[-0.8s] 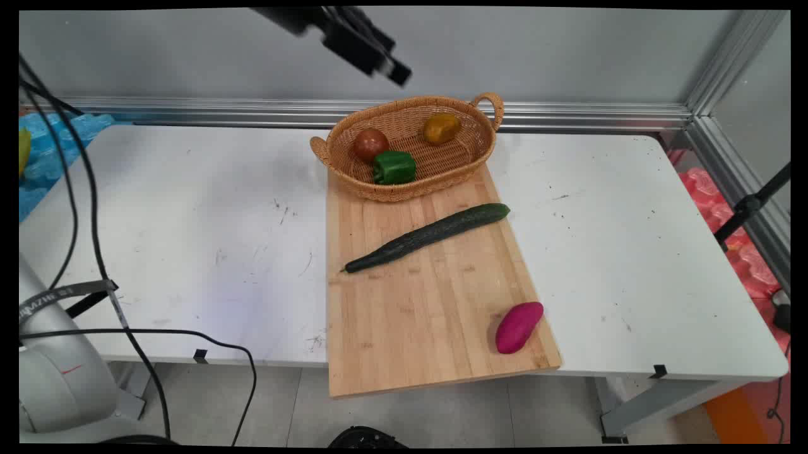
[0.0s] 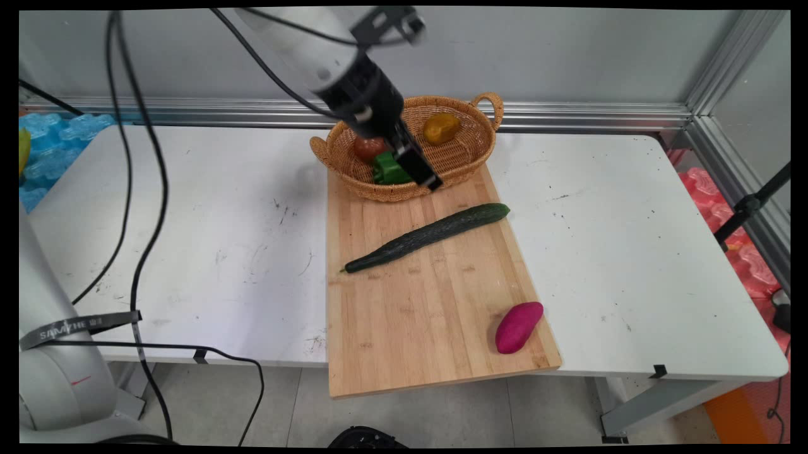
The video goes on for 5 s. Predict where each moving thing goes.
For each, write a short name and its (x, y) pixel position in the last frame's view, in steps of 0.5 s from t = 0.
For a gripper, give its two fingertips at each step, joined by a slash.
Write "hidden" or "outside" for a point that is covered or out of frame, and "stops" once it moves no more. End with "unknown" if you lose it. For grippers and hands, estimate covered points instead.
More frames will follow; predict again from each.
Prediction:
long green cucumber: (428, 235) (428, 235) (428, 235) (429, 235) (430, 237) (429, 233) (429, 199) (428, 141) (432, 100) (442, 97) (446, 110)
black robot gripper: (437, 188)/(425, 179) (438, 210)/(426, 198) (439, 232)/(427, 217) (438, 245)/(428, 230) (436, 242)/(428, 231) (434, 239)/(426, 227) (427, 206)/(420, 196) (420, 147)/(413, 138) (420, 107)/(413, 100) (427, 105)/(421, 97) (431, 117)/(425, 108)

